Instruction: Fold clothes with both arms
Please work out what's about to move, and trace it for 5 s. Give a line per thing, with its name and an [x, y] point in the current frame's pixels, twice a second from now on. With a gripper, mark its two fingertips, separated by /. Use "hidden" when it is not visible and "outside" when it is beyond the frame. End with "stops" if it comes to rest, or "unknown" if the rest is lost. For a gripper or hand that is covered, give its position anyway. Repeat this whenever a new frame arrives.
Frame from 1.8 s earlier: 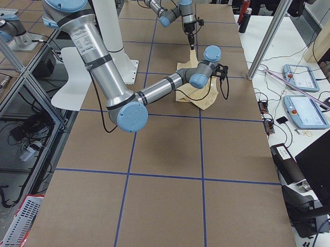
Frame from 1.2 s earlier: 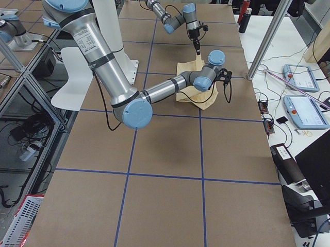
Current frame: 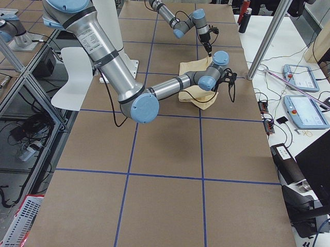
robot's left gripper: [211, 57]/[211, 57] [211, 58]/[211, 58] [211, 58]/[211, 58] [210, 58]/[210, 58] [210, 57]/[211, 57] [210, 56]/[210, 56] [209, 55]/[211, 57] [206, 49]/[209, 51] [202, 43]/[205, 46] stops
robot's right gripper: [216, 89]/[216, 90] [216, 91]/[216, 91] [216, 93]/[216, 93] [216, 94]/[216, 94] [216, 91]/[216, 91] [215, 90]/[215, 91] [217, 87]/[215, 94] [215, 83]/[211, 94] [201, 89]/[196, 99] [191, 92]/[185, 102] [187, 93]/[182, 103]

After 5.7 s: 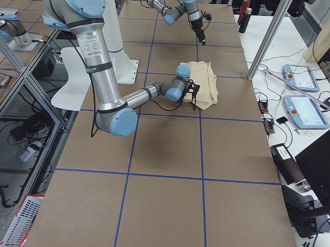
pale yellow shirt: [199, 84] [197, 84] [196, 84] [190, 82] [181, 81] [176, 80] [170, 79] [166, 79] stops
robot's left gripper: [201, 43]/[204, 46] [201, 43]/[205, 46] [201, 43]/[204, 46] [201, 43]/[204, 45] [201, 43]/[204, 45] [200, 42]/[203, 44] [200, 41]/[203, 44] [196, 46]/[198, 48] [187, 51]/[189, 52] [182, 55]/[183, 57] [182, 58]/[183, 61]
robot's right gripper: [185, 95]/[181, 102] [183, 98]/[182, 99] [179, 94]/[179, 94] [168, 86]/[167, 87] [152, 76]/[152, 76] [142, 71]/[141, 71] [143, 69]/[140, 73] [154, 66]/[148, 74] [175, 66]/[169, 77] [185, 68]/[180, 79] [187, 68]/[182, 79]

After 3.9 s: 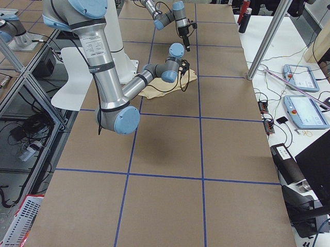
pale yellow shirt: [166, 79] [166, 79] [166, 79] [166, 79] [166, 79] [166, 79] [168, 78] [170, 77] [173, 76] [177, 74] [182, 72]
robot's left gripper: [188, 50]/[190, 52] [183, 54]/[184, 56] [182, 58]/[183, 61] [180, 60]/[181, 62] [179, 61]/[180, 64] [179, 62]/[180, 64] [179, 63]/[179, 63] [181, 61]/[181, 61] [189, 60]/[189, 61] [202, 62]/[202, 62] [210, 61]/[210, 61]
robot's right gripper: [172, 66]/[166, 76] [184, 68]/[178, 79] [187, 68]/[182, 79] [188, 68]/[182, 80] [188, 69]/[183, 80] [188, 69]/[183, 80] [189, 69]/[183, 80] [189, 70]/[184, 81] [191, 70]/[185, 81] [192, 72]/[186, 83] [192, 74]/[186, 85]

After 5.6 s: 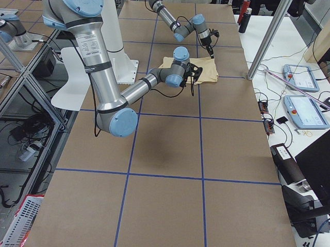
robot's left gripper: [213, 59]/[213, 59] [215, 56]/[216, 57] [208, 49]/[210, 51] [200, 44]/[201, 45] stops
robot's right gripper: [191, 75]/[185, 86] [190, 75]/[185, 86] [187, 73]/[182, 84] [179, 72]/[174, 82] [173, 71]/[167, 80] [174, 72]/[167, 79] [174, 73]/[166, 80] [173, 75]/[165, 81] stops

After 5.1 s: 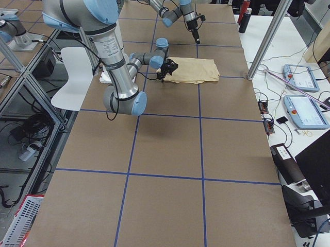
robot's left gripper: [198, 43]/[199, 45] [198, 44]/[199, 45] [198, 44]/[199, 45] [198, 44]/[199, 45] [198, 44]/[199, 45] [197, 44]/[199, 45] [190, 48]/[192, 48] [178, 50]/[181, 51] [170, 56]/[173, 58] [168, 57]/[171, 60] [166, 59]/[169, 61]
robot's right gripper: [171, 76]/[163, 82] [170, 76]/[165, 81] [170, 76]/[166, 79] [170, 76]/[166, 79] [169, 77]/[167, 78] [169, 77]/[168, 77] stops

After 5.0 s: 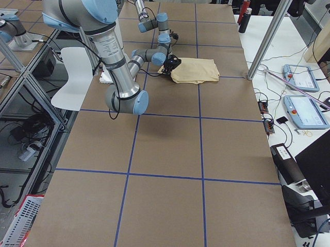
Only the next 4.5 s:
pale yellow shirt: [190, 70] [190, 70] [189, 70] [189, 70] [186, 70] [182, 69] [180, 69] [183, 69] [187, 70] [189, 70]
robot's left gripper: [166, 59]/[169, 61] [165, 59]/[168, 62] [166, 61]/[167, 62] [165, 61]/[165, 61] [155, 59]/[155, 59] [152, 55]/[152, 55] [162, 52]/[162, 52] [173, 50]/[173, 50] [183, 51]/[183, 51] [189, 52]/[189, 52]
robot's right gripper: [171, 75]/[171, 75] [171, 75]/[171, 75] [171, 75]/[171, 75] [169, 75]/[169, 76] [162, 73]/[161, 73] [159, 73]/[159, 73] [170, 71]/[169, 72] [180, 67]/[180, 68] [191, 68]/[191, 69] [196, 67]/[196, 67]

